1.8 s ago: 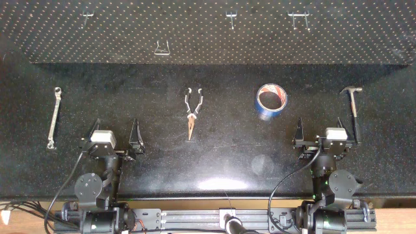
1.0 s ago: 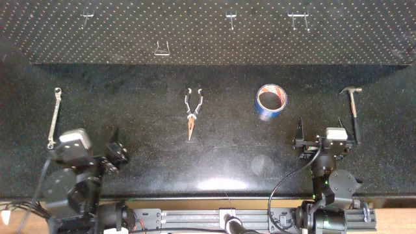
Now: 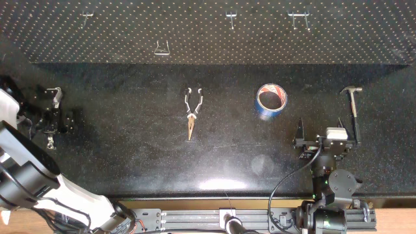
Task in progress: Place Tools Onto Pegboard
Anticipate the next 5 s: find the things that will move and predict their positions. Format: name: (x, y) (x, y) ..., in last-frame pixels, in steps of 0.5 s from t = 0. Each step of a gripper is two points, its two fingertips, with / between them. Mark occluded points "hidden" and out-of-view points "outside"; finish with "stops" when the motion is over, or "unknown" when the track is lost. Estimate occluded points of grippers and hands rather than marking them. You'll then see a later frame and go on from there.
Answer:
silver wrench: (55, 118) (56, 111) (63, 98) (89, 68) (93, 55) (98, 42) (99, 37) stops
robot's left gripper: (45, 127)/(75, 127) (58, 128)/(58, 128) (81, 109)/(82, 109) (96, 73)/(97, 73) (97, 64)/(98, 64) (91, 89)/(122, 82) (178, 110)/(209, 106) (177, 99)/(207, 101) (183, 103)/(205, 103) (186, 103)/(202, 102) (141, 18)/(161, 16)

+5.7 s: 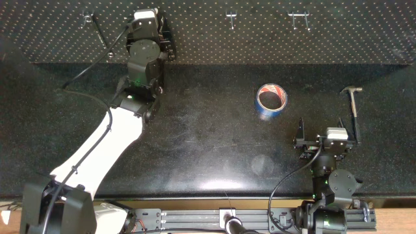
blue tape roll: (270, 100) (270, 100) (270, 100) (270, 100) (270, 100) (270, 100) (258, 68) (235, 30) (225, 19) (229, 25) (231, 27)
robot's left gripper: (144, 21)/(164, 19) (138, 42)/(173, 39) (107, 118)/(140, 118) stops
robot's right gripper: (300, 118)/(335, 118) (300, 118)/(335, 118) (300, 118)/(335, 118) (300, 118)/(335, 118) (253, 105)/(280, 104) (237, 104)/(262, 100) (233, 70)/(234, 70) (216, 21)/(217, 21) (208, 12)/(209, 13) (202, 22)/(211, 25) (232, 70)/(242, 74)

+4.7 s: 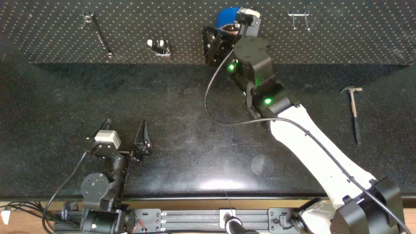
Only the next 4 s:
claw hammer: (354, 112) (354, 112) (354, 112) (354, 112) (336, 88) (314, 58) (297, 33) stops
robot's right gripper: (201, 26)/(209, 29) (329, 108)/(361, 119) (344, 126)/(373, 127) (345, 128)/(370, 127) (347, 98)/(348, 98) (291, 46)/(292, 46) (275, 78)/(302, 71) (289, 128)/(322, 124) (290, 120)/(326, 115)

